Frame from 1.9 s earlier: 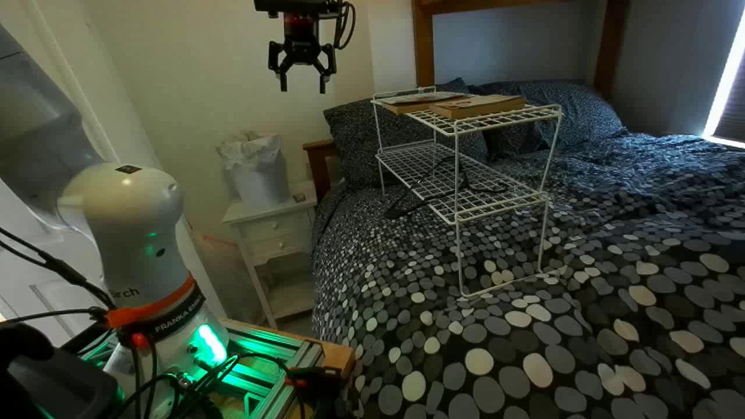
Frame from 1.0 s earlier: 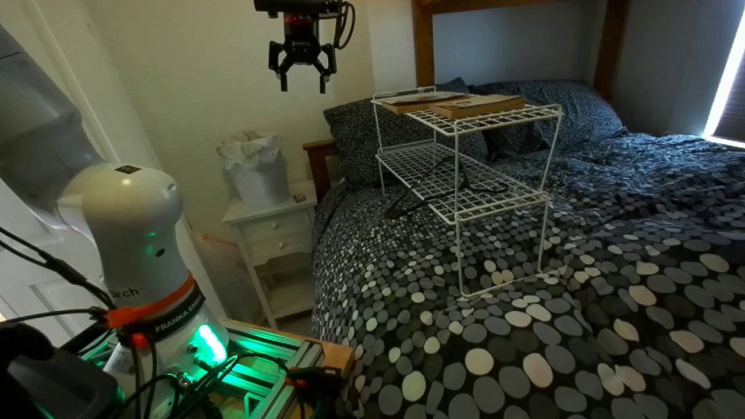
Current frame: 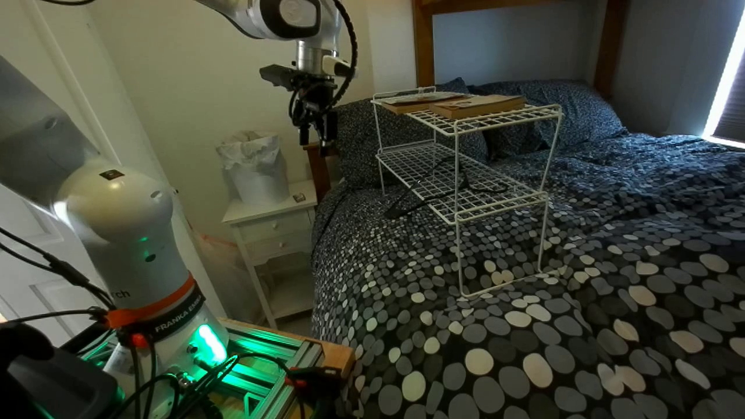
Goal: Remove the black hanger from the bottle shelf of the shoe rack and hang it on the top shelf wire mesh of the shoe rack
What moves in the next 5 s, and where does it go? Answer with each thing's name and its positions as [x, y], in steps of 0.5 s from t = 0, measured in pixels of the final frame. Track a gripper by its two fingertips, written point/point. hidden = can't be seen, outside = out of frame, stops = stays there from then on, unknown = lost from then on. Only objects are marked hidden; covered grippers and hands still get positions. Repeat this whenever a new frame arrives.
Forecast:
black hanger: [442, 189] [442, 189] [442, 189] [442, 189] [442, 189] [442, 189] [442, 189] [442, 189] [442, 189] [440, 188] [427, 183]
gripper: [324, 156]/[305, 146] [357, 183]/[345, 169] [363, 187]/[354, 172] [380, 199]/[367, 182] [393, 216]/[380, 195] [401, 227]/[388, 203] [414, 231]/[401, 203] [421, 220]/[412, 203] [420, 214]/[413, 203] stops

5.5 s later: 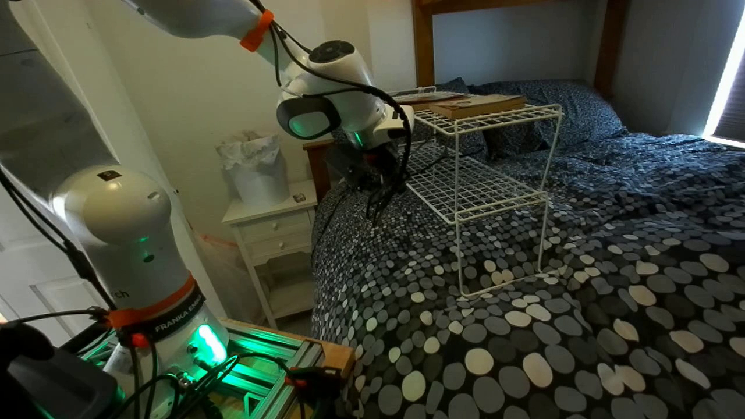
black hanger: [409, 177] [379, 174] [372, 173] [369, 172] [357, 165] [342, 154] [331, 139] [336, 133] [348, 129] [359, 126] [360, 134]
gripper: [402, 192]/[399, 190] [371, 198]/[368, 196] [363, 196]/[360, 195] [360, 197]/[356, 196] [358, 181]/[354, 181] [324, 178]/[320, 178] [312, 157]/[309, 158] [325, 127]/[322, 129] [344, 119]/[341, 121] [354, 140]/[351, 142] [358, 154]/[355, 156]

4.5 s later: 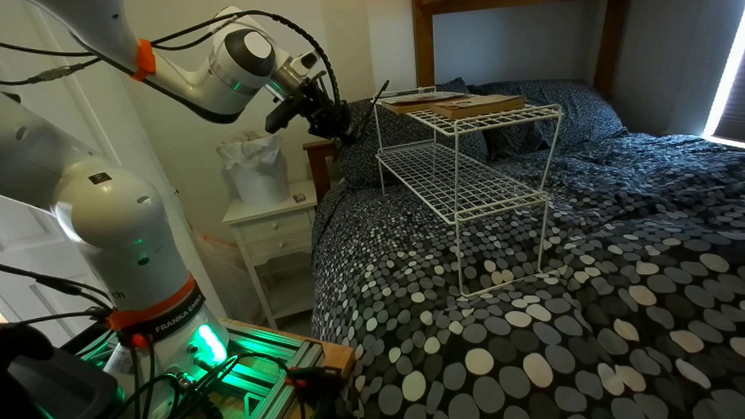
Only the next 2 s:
black hanger: [360, 126] [360, 135] [361, 144] [364, 149] [368, 153]
gripper: [355, 141]/[352, 143] [358, 155]/[355, 157] [356, 157]/[352, 160] [360, 148]/[342, 160] [347, 130]/[324, 143]

